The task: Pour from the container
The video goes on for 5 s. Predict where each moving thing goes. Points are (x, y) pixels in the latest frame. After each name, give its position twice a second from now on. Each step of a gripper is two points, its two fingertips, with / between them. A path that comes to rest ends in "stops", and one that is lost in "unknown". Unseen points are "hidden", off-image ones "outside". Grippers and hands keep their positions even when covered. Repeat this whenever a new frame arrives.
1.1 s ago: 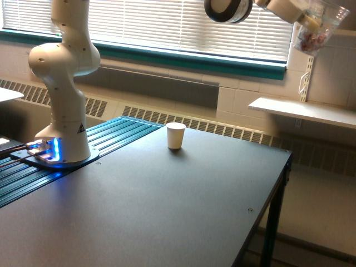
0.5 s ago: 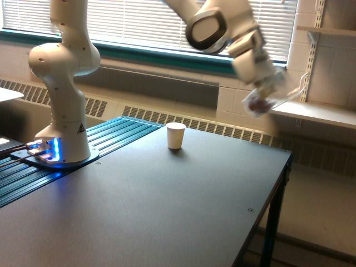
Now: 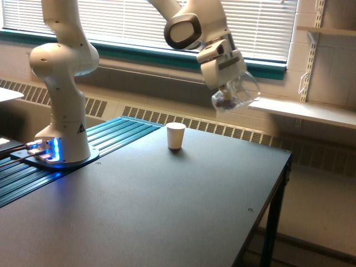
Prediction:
clear plastic cup: (236, 92) (216, 88) (192, 88) (179, 91) (177, 89) (172, 94) (167, 96) (167, 97) (169, 100) (170, 104) (171, 107)
red and white candies: (224, 102) (205, 95) (184, 94) (171, 94) (169, 92) (164, 95) (160, 96) (165, 104) (176, 116) hidden hidden
gripper: (235, 96)/(236, 95) (215, 92)/(216, 91) (193, 90)/(194, 89) (177, 92)/(178, 91) (176, 90)/(177, 89) (170, 96)/(171, 95) (164, 95)/(165, 94) (164, 96)/(165, 95) (165, 99)/(167, 98) (164, 105)/(165, 104) (166, 105)/(167, 105)

